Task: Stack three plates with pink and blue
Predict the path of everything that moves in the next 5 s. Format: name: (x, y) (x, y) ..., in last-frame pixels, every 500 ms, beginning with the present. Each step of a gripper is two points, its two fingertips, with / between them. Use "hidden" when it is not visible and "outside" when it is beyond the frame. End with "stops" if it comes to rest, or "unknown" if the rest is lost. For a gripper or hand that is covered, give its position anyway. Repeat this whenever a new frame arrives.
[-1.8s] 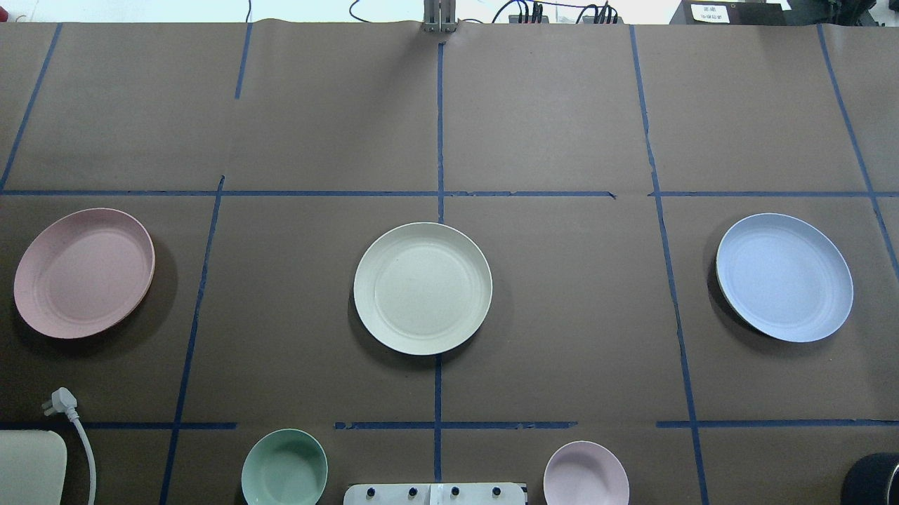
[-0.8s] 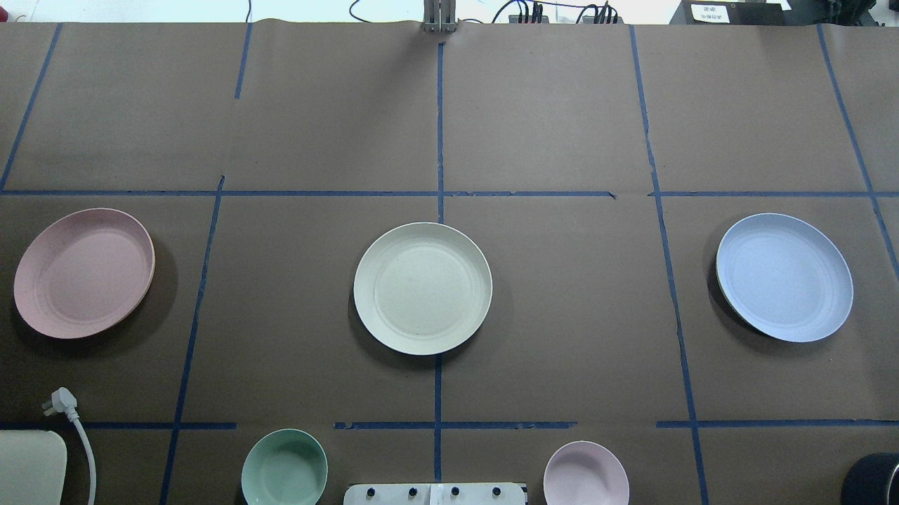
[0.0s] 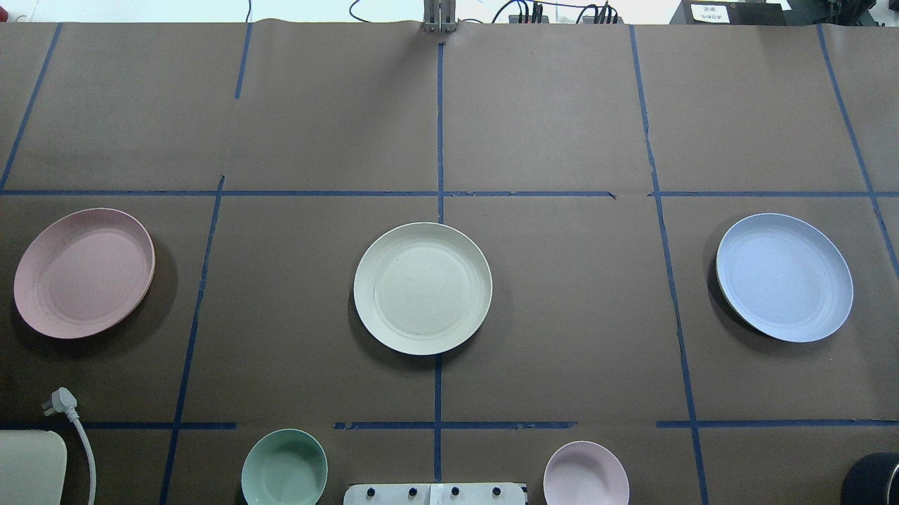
pink plate: (84, 272) (84, 272) (87, 273) (90, 273) (89, 270) (76, 260) (137, 254) (243, 250) (349, 246) (411, 258) (420, 288)
robot's left gripper: outside outside outside/(44, 270) (19, 283)/(56, 280) (36, 283)/(42, 283) (21, 277)/(24, 276) (16, 233)/(18, 232) (136, 212)/(138, 210) (289, 251)/(291, 249) (353, 290)/(355, 289) (347, 302)/(365, 292)
robot's right gripper: outside outside outside outside outside outside outside outside (892, 203)/outside (853, 226)/outside (842, 234)/(891, 241)

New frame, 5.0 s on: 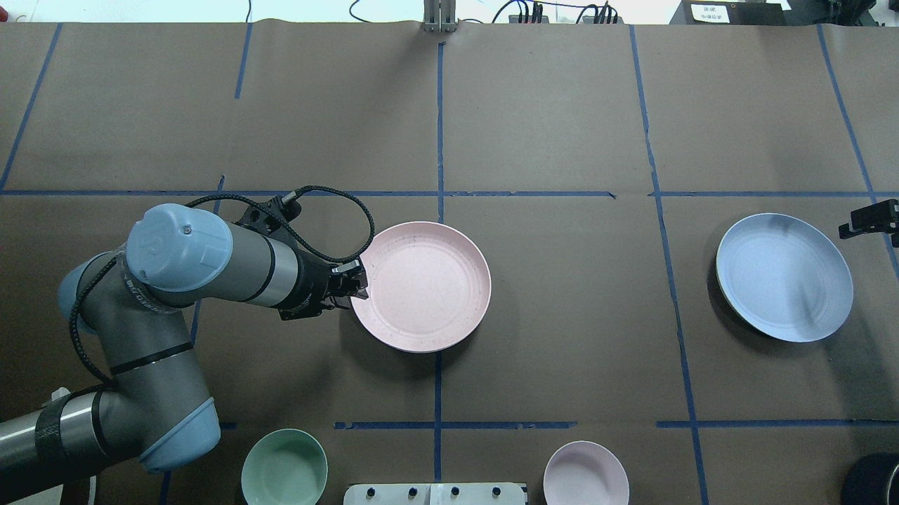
blue plate: (784, 278) (784, 278) (784, 278) (784, 278) (779, 275) (762, 267) (690, 239) (618, 211) (548, 187) (506, 219) (464, 251)
robot's left gripper: (350, 301)/(362, 294) (313, 294)/(361, 265) (275, 277)/(331, 249) (266, 275)/(322, 247) (265, 275)/(321, 247) (250, 267)/(307, 240) (180, 246)/(240, 231) (74, 209)/(136, 206) outside/(45, 188) outside outside
robot's right gripper: (842, 233)/(891, 241) (822, 245)/(872, 251) (818, 273)/(865, 277) (822, 277)/(864, 281) (835, 279)/(842, 280) (826, 267)/(830, 267) (790, 229)/(792, 229) (716, 183)/(718, 184) (604, 200)/(607, 200) (510, 264)/(512, 264) (487, 276)/(490, 277)

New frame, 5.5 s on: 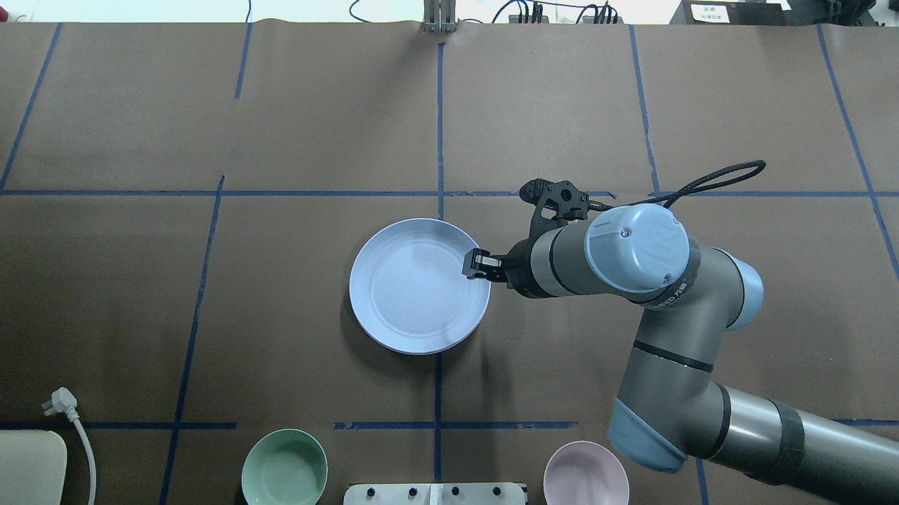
robot's right gripper: (474, 272)/(507, 280) (522, 241)/(579, 248) (672, 183)/(731, 176) (811, 158)/(867, 146) outside outside outside stops

